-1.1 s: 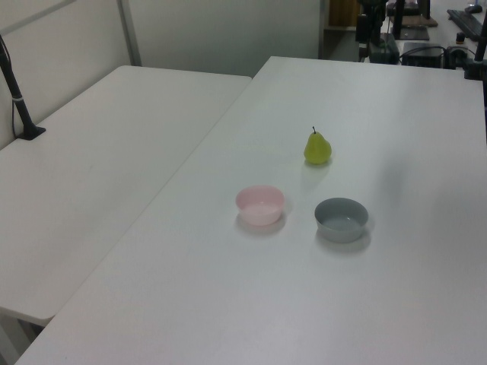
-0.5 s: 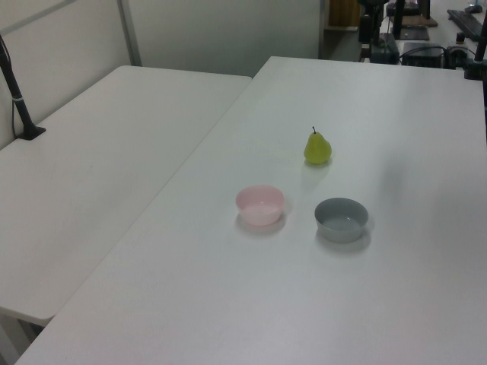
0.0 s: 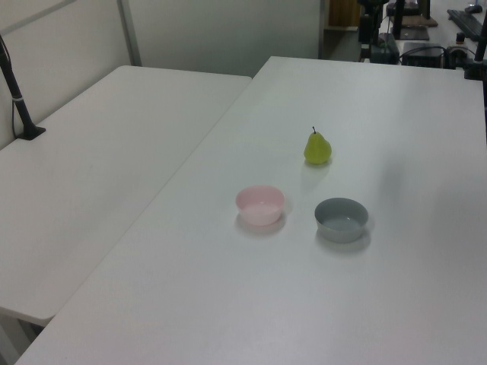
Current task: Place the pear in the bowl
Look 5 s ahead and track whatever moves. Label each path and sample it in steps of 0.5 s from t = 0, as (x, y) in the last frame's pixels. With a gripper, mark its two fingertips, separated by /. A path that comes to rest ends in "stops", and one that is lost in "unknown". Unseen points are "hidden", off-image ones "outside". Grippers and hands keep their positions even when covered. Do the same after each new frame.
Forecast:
green pear: (317, 149) (317, 149) (317, 149) (317, 149) (317, 149) (317, 149) (317, 148) (314, 123) (324, 87) (304, 107) (278, 145)
gripper: (373, 45)/(366, 58) (373, 45)/(366, 58) (362, 60)/(354, 73) (337, 95)/(330, 110) (322, 127)/(319, 146) (322, 138)/(320, 158) (323, 142)/(322, 159) (321, 117)/(319, 133) (332, 83)/(328, 99) (311, 105)/(308, 121) (280, 138)/(275, 157)

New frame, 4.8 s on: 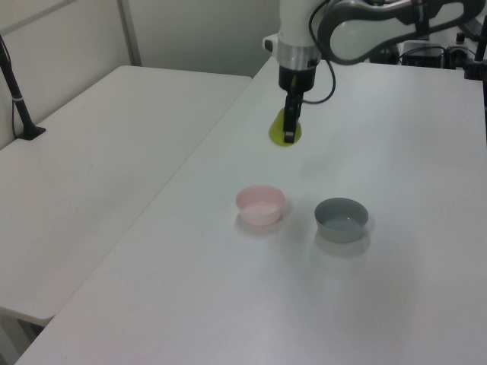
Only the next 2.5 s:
green pear: (285, 128) (267, 171) (266, 189) (261, 197) stops
gripper: (292, 125)/(288, 142) (271, 158)/(266, 178) (274, 184)/(269, 205) (273, 179)/(267, 204) (281, 128)/(272, 150) (320, 73)/(308, 89)

